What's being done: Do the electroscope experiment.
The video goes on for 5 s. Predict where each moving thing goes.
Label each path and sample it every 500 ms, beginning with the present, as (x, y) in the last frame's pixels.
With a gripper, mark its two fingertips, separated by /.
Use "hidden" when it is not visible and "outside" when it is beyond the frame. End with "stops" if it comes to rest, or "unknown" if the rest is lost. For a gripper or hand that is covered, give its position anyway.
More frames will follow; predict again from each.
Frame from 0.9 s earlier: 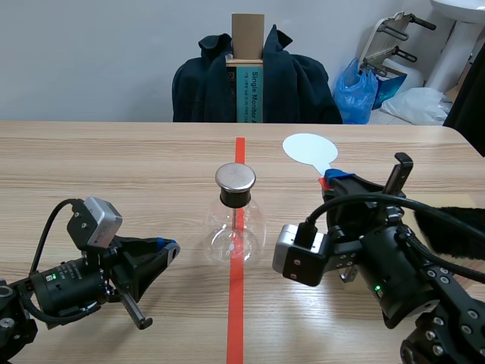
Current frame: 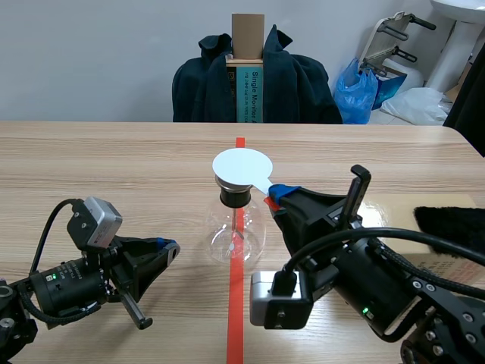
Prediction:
round metal paddle with red-taped handle: (247, 172) (267, 166) (301, 156) (288, 161) (246, 173) (254, 171) (305, 149) (333, 104) (389, 165) (400, 201) (401, 222)
robot's left gripper: (177, 250)/(177, 250) (177, 250)/(177, 250) (177, 250)/(177, 250) (177, 250)/(177, 250) (177, 250)/(177, 250) (177, 250)/(177, 250) (177, 250)/(177, 250) (177, 249)/(177, 249) (155, 237)/(168, 259) (94, 218)/(133, 298) (73, 219)/(114, 299)
robot's right gripper: (275, 194)/(275, 193) (286, 188)/(286, 187) (327, 175)/(327, 174) (304, 181)/(304, 180) (271, 196)/(271, 195) (277, 193)/(277, 192) (325, 175)/(325, 174) (359, 111)/(360, 110) (420, 202)/(421, 201) (459, 251)/(460, 250) (429, 247)/(430, 246)

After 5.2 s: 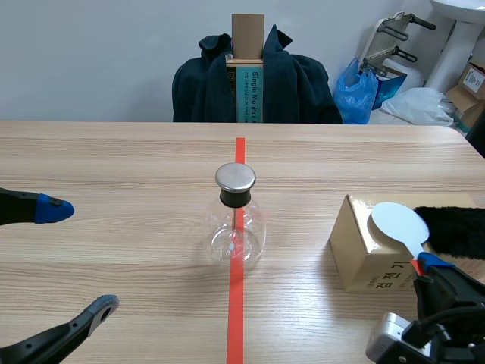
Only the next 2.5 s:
robot's right gripper: (429, 258)/(430, 258) (415, 277)/(454, 236) outside outside (385, 182)/(436, 111) (361, 203)/(420, 121)

